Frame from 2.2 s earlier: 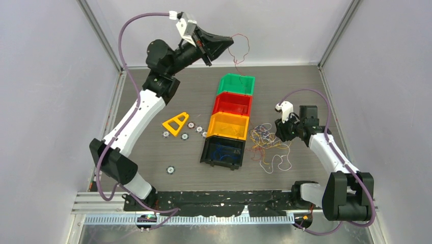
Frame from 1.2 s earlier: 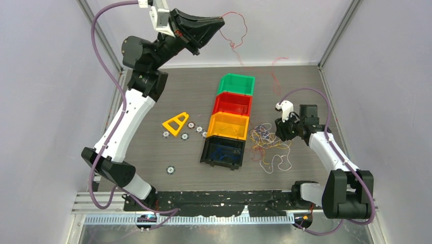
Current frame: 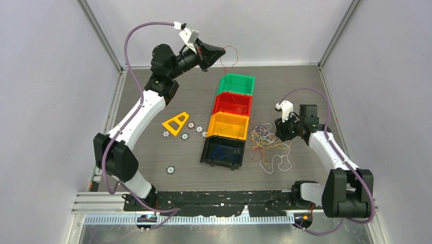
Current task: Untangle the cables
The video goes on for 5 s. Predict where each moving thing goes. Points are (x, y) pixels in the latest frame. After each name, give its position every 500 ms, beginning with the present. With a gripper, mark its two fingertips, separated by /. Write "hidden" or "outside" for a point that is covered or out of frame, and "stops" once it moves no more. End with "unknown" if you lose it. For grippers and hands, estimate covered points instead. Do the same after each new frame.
long red cable: (230, 69) (230, 67) (229, 64) (228, 60) (230, 74) (233, 98) (234, 105) stops
robot's left gripper: (224, 50)/(224, 50) (225, 48)/(226, 49) (216, 12)/(216, 13) (222, 38)/(222, 38) (225, 44)/(225, 44) (238, 70)/(238, 70) (233, 99)/(234, 99) (238, 99)/(238, 99) (237, 99)/(239, 102) (236, 94)/(242, 105) (230, 101)/(234, 111)

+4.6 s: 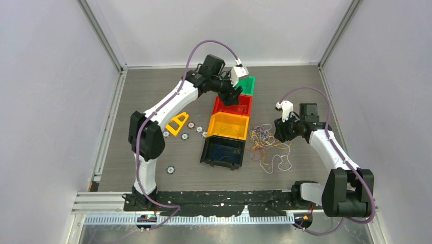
white cable: (275, 155) (275, 155) (275, 155) (275, 155) (277, 155) (278, 155) (279, 147) (280, 131) (281, 116) (283, 98) (285, 80)
yellow cable: (266, 144) (266, 145) (268, 146) (269, 147) (276, 143) (282, 136) (280, 132) (276, 128) (272, 125) stops
white cable: (265, 135) (265, 135) (266, 136) (267, 137) (280, 131) (287, 126) stops
dark blue cable: (261, 133) (261, 133) (263, 132) (264, 131) (276, 124) (285, 118) (286, 120) (287, 122) (289, 123) (287, 122) (286, 121)
short red cable: (257, 153) (257, 153) (259, 151) (262, 150) (269, 145) (271, 140) (269, 137) (267, 133) (266, 129) stops
robot's left gripper: (235, 94)/(239, 103) (229, 106)/(232, 117) (238, 103)/(240, 117) (273, 106)/(273, 118) (253, 120)/(255, 135) (263, 129)/(263, 144) (257, 128)/(258, 143) (252, 123)/(254, 138) (246, 103)/(250, 120) (242, 93)/(247, 111) (268, 79)/(272, 99)
robot's right gripper: (275, 136)/(281, 132) (267, 139)/(277, 133) (273, 128)/(273, 128) (274, 125)/(274, 125) (289, 116)/(290, 116) (294, 134)/(306, 131) (290, 147)/(297, 146) (290, 144)/(290, 144) (290, 108)/(291, 107) (295, 73)/(296, 73) (308, 50)/(308, 50)

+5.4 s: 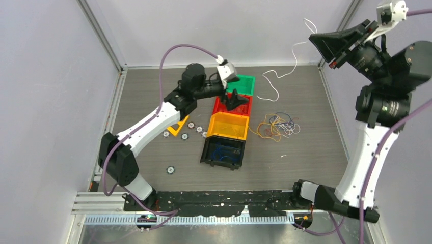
white cable: (287, 66) (261, 69) (242, 74) (240, 76) (238, 80) (238, 83) stops
yellow cable: (269, 128) (269, 128) (269, 128) (269, 128) (269, 128) (269, 128) (269, 128) (269, 128) (269, 128) (268, 125) (274, 113)
robot's left gripper: (240, 80)/(248, 100) (202, 74)/(214, 89) (187, 68)/(202, 79) (186, 69)/(201, 79) (188, 67)/(202, 77) (183, 68)/(197, 77) (181, 69)/(195, 78) (197, 71)/(208, 84) (208, 77)/(217, 93) (206, 77)/(216, 92) (215, 69)/(224, 86)
robot's right gripper: (311, 35)/(312, 34) (273, 41)/(273, 40) (247, 59)/(248, 59) (247, 45)/(247, 45) (245, 49)/(245, 49) (235, 81)/(235, 81) (237, 85)/(244, 83) (270, 104)/(279, 96) (267, 118)/(273, 112) (267, 113)/(267, 113) (292, 78)/(292, 78)

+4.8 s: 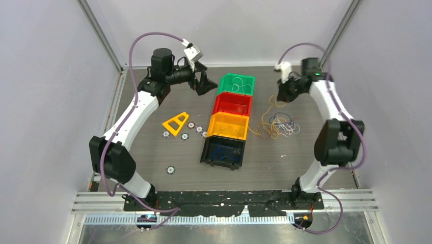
yellow cable: (269, 121) (282, 101) (286, 89) (292, 87) (285, 84) (275, 91) (256, 108) (245, 108) (237, 116) (234, 121) (234, 124)
short red cable: (268, 129) (266, 117) (260, 120) stops
robot's left gripper: (208, 70)/(218, 85) (234, 62)/(241, 82) (284, 88)/(284, 107) (286, 103)/(286, 108) (290, 70)/(290, 71) (288, 49)/(288, 50) (259, 70)/(259, 71) (241, 75)/(241, 76) (237, 98)/(237, 99) (232, 111)/(232, 112) (233, 123)/(233, 124)
robot's right gripper: (278, 99)/(278, 99) (299, 55)/(299, 54) (309, 38)/(309, 37) (322, 26)/(322, 25) (318, 83)/(319, 83) (287, 117)/(287, 117) (276, 115)/(286, 106) (266, 115)/(275, 105) (264, 113)/(272, 103) (259, 112)/(267, 103) (249, 112)/(256, 105)

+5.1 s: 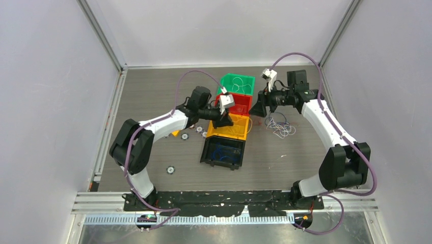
robot's left gripper: (233, 124)/(233, 124) (228, 117)/(230, 130) (211, 100)/(214, 108) (212, 101)/(214, 109) (220, 106)/(221, 112) (215, 107)/(217, 113) (217, 109)/(219, 112) (218, 114)/(218, 115) (225, 125)/(225, 126) (215, 120)/(219, 127) (213, 98)/(222, 113)
robot's right gripper: (249, 113)/(255, 105) (251, 117)/(258, 111) (250, 120)/(255, 118) (245, 122)/(248, 121) (246, 122)/(249, 121) (247, 120)/(251, 118) (248, 120)/(251, 118) (248, 120)/(252, 118) (248, 120)/(252, 118) (248, 121)/(251, 119) (270, 120)/(278, 117)

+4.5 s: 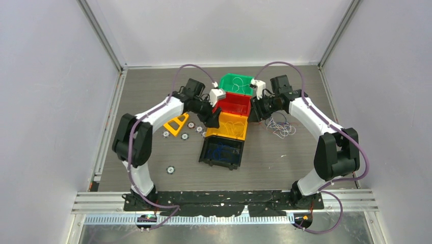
white cable: (281, 129) (281, 129) (281, 129) (284, 131) (284, 131) (285, 130) (287, 125) (273, 118) (273, 109) (279, 99) (291, 91)
dark blue cable: (276, 121) (276, 121) (276, 121) (276, 122) (276, 122) (276, 123) (272, 123) (270, 116) (270, 108) (272, 102) (277, 99)
short red cable: (257, 121) (257, 121) (257, 121) (257, 121) (257, 121) (257, 121) (258, 121) (261, 128) (266, 129) (273, 120) (281, 109)
robot's left gripper: (214, 118)/(219, 126) (213, 95)/(222, 111) (215, 86)/(224, 103) (224, 82)/(231, 100) (255, 101)/(256, 119) (246, 100)/(247, 120) (243, 99)/(246, 118) (255, 92)/(256, 110) (269, 106)/(270, 120) (267, 116)/(267, 117) (269, 116)/(269, 117)
robot's right gripper: (248, 121)/(251, 119) (273, 121)/(282, 117) (264, 120)/(274, 115) (274, 121)/(274, 121) (274, 111)/(279, 107) (265, 128)/(274, 122) (274, 121)/(274, 121) (272, 109)/(272, 109) (273, 99)/(274, 98) (291, 66)/(292, 66) (326, 47)/(327, 47)

